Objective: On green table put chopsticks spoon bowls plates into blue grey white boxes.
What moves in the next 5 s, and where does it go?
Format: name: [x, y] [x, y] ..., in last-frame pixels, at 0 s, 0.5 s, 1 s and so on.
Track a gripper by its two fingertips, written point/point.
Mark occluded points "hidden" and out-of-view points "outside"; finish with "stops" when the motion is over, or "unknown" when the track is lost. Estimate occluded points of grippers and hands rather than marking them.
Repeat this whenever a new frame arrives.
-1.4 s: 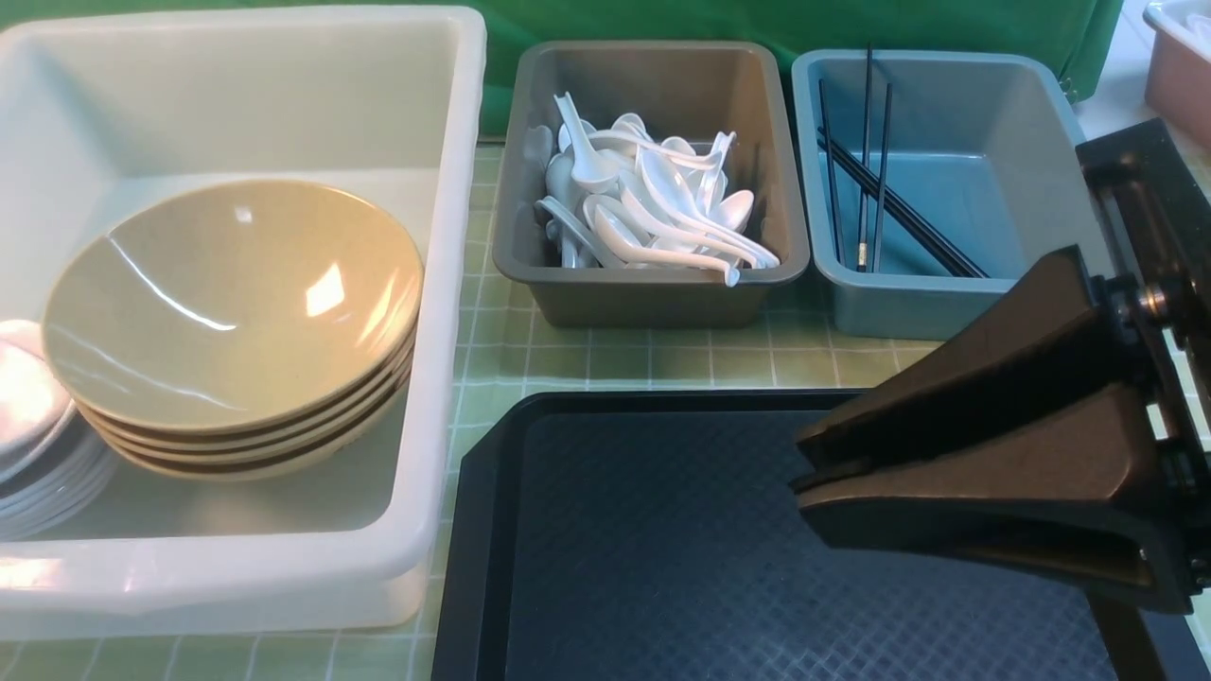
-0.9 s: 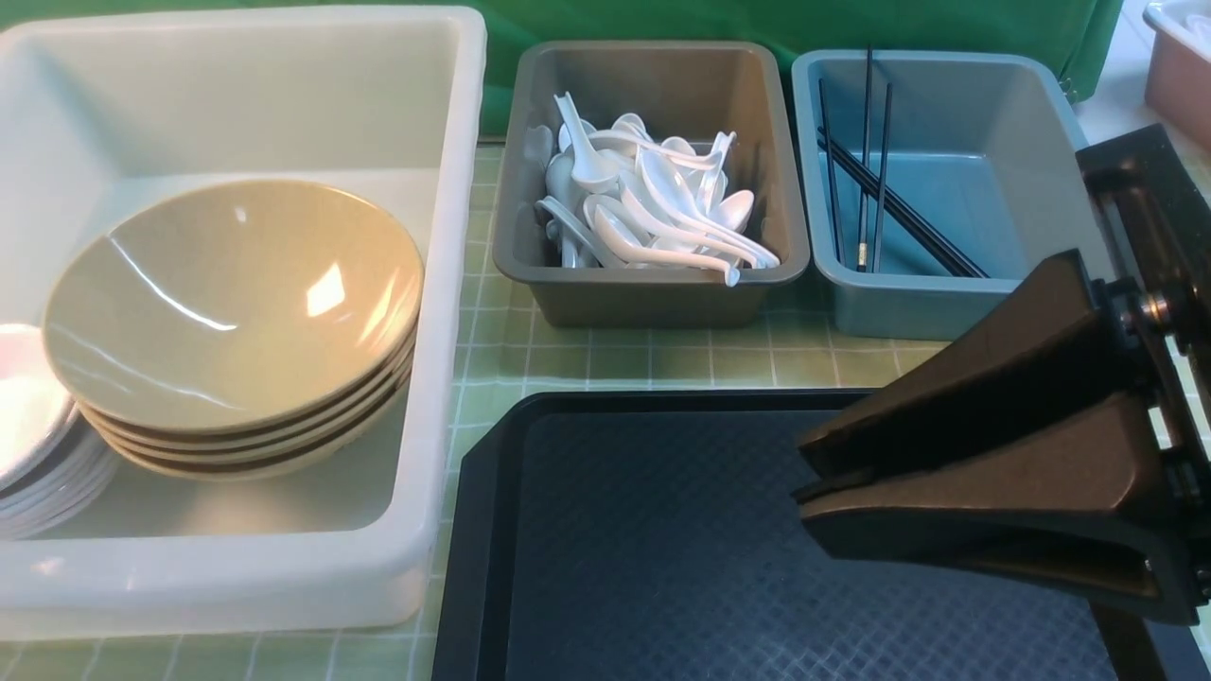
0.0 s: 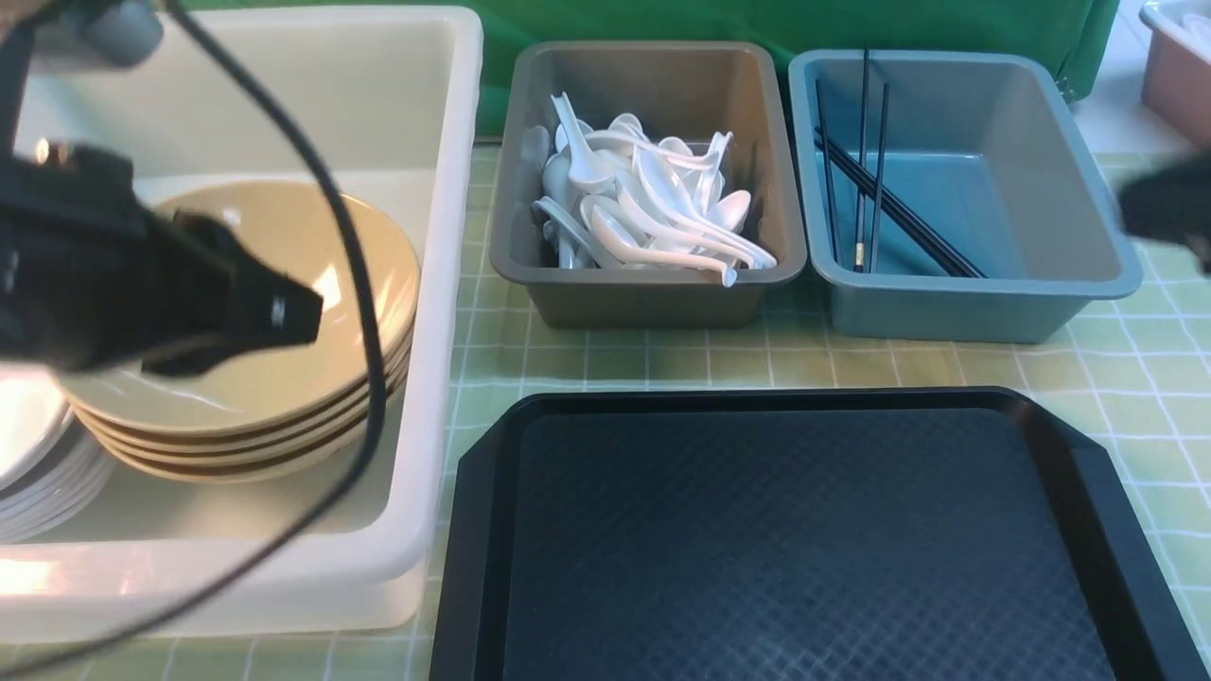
robot's left gripper: [300, 315]/[314, 318] [275, 569]/[275, 569] outside outside [123, 578]/[123, 578] [88, 572]/[88, 572] [74, 582]/[74, 582] stops
robot's right gripper: [1143, 159]/[1170, 150] outside outside outside outside outside outside outside outside outside outside

